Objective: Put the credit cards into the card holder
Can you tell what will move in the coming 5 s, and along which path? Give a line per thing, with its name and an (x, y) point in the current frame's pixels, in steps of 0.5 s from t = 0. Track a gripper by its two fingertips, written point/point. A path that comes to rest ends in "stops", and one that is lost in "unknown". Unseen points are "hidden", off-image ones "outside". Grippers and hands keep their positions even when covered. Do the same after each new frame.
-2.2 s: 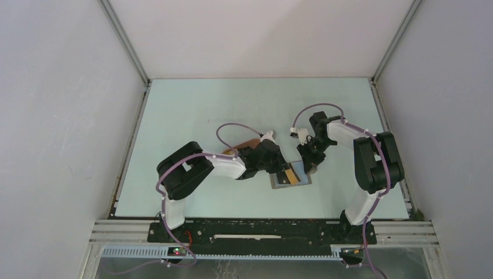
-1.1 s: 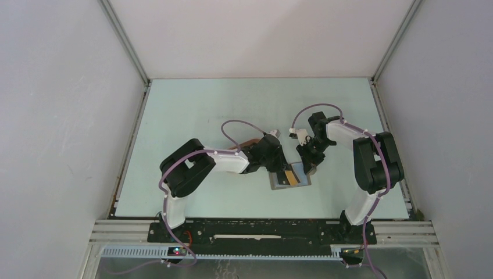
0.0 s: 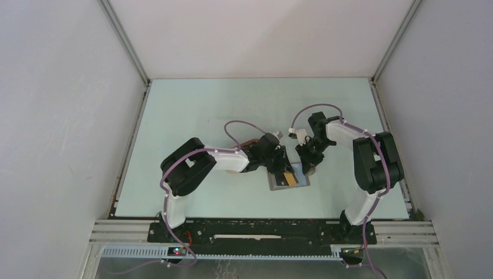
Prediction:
orange credit card with black stripe: (291, 178) (288, 180) (285, 181) (282, 181) (280, 181) (272, 180) (269, 180) (272, 186) (272, 189) (275, 192) (276, 193)
robot's left gripper: (288, 173)/(293, 172) (285, 174)/(290, 173) (283, 174)/(288, 173) (280, 174)/(284, 173) (278, 173)/(280, 172) (273, 170)/(273, 170) (272, 172)/(272, 172) (277, 184)/(277, 184) (277, 186)/(277, 186) (266, 177)/(272, 192) (264, 181)/(268, 191)
robot's right gripper: (304, 173)/(305, 172) (301, 172)/(302, 171) (293, 171)/(294, 171) (292, 173)/(293, 173) (292, 174)/(293, 174) (291, 172)/(292, 172) (290, 167)/(292, 159) (282, 182)/(280, 173) (279, 183)/(279, 183) stops

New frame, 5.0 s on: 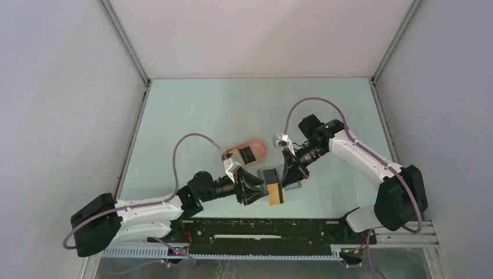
orange credit card with black stripe: (276, 193) (276, 193) (277, 194) (275, 188) (274, 180) (274, 177) (274, 178) (276, 177) stops
robot's left gripper: (264, 182)/(268, 191) (269, 187)/(271, 191) (272, 188)/(272, 188) (269, 179)/(269, 179) (268, 173)/(268, 173) (269, 171)/(269, 171) (268, 172)/(268, 172) (270, 170)/(270, 170) stops
robot's right gripper: (281, 186)/(281, 186) (281, 185)/(281, 185) (281, 186)/(281, 186) (292, 167)/(293, 163) (293, 174)/(293, 174) stops

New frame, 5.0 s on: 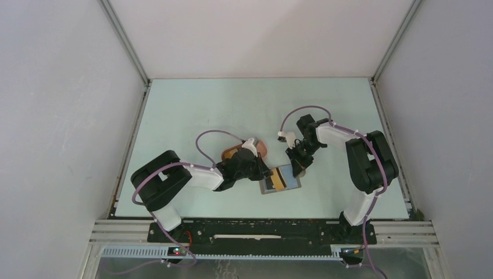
orange credit card with black stripe: (278, 179) (280, 179) (280, 179) (280, 179) (283, 179) (285, 179) (287, 180) stops
robot's left gripper: (272, 173)/(272, 173) (274, 173)/(274, 173) (274, 173)/(274, 173) (274, 174)/(274, 174) (278, 173)/(278, 173) (280, 172)/(280, 172) (281, 172)/(281, 172) (283, 173)/(284, 172) stops
robot's right gripper: (294, 176)/(294, 176) (294, 176)/(294, 176) (294, 176)/(294, 176) (293, 177)/(293, 177) (293, 177)/(293, 177) (287, 170)/(287, 170) (283, 178)/(283, 178) (281, 183)/(281, 183) stops

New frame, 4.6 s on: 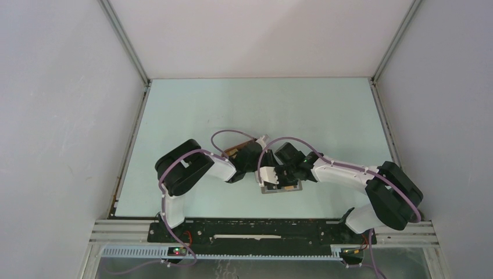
grey card holder: (281, 180) (282, 180) (279, 181) (274, 182) (269, 183) stops
orange credit card with black stripe: (290, 180) (290, 180) (288, 180) (283, 181) (278, 180) (277, 180) (277, 180) (277, 180) (277, 180) (277, 180) (273, 181)
robot's left gripper: (284, 174)/(285, 173) (284, 174)/(286, 173) (280, 175)/(284, 174) (275, 177)/(281, 176) (268, 177)/(275, 176) (265, 177)/(274, 177) (253, 166)/(266, 173) (225, 160)/(242, 166) (226, 168)/(241, 172) (229, 171)/(244, 174) (231, 173)/(246, 176)
robot's right gripper: (281, 182)/(281, 182) (283, 182)/(283, 182) (287, 185)/(287, 183) (289, 181)/(289, 178) (289, 179)/(289, 176) (290, 179)/(290, 174) (286, 175)/(287, 167) (274, 178)/(278, 173) stops

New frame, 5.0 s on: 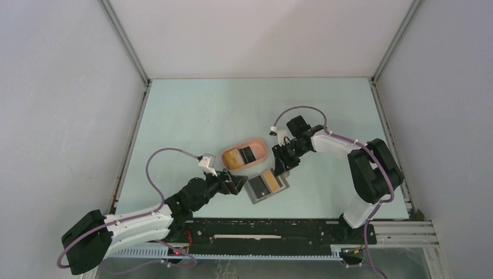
robot's left gripper: (231, 173)/(246, 176) (234, 176)/(249, 179) (237, 178)/(252, 182) (239, 177)/(254, 181) (240, 178)/(254, 181) (240, 178)/(254, 181) (240, 178)/(254, 181) (241, 178)/(255, 182) (241, 178)/(256, 181) (243, 179)/(257, 182) (249, 179)/(261, 180)
robot's right gripper: (275, 175)/(279, 174) (274, 176)/(276, 175) (273, 177)/(275, 176) (277, 177)/(282, 175) (277, 177)/(281, 176) (276, 179)/(281, 177) (276, 179)/(280, 178) (275, 180)/(277, 179) (272, 180)/(274, 180) stops

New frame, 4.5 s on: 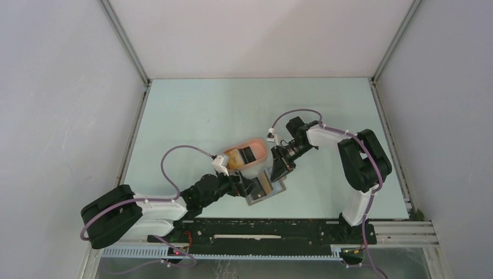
orange credit card with black stripe: (266, 183) (267, 183) (268, 183) (269, 183) (267, 183) (265, 184) (261, 185) (258, 187) stops
robot's left gripper: (243, 178)/(257, 182) (249, 179)/(261, 180) (252, 179)/(263, 180) (251, 180)/(263, 181) (253, 181)/(265, 181) (253, 179)/(265, 180) (251, 179)/(262, 179) (249, 179)/(259, 179) (227, 171)/(240, 172) (215, 161)/(229, 160) (220, 165)/(229, 164)
robot's right gripper: (271, 181)/(272, 181) (270, 182)/(271, 182) (275, 179)/(278, 178) (274, 179)/(276, 179) (273, 179)/(274, 179) (268, 181)/(269, 181) (262, 186)/(263, 186) (262, 187)/(264, 187) (269, 159)/(271, 154) (250, 154)/(255, 147) (243, 155)/(255, 151)

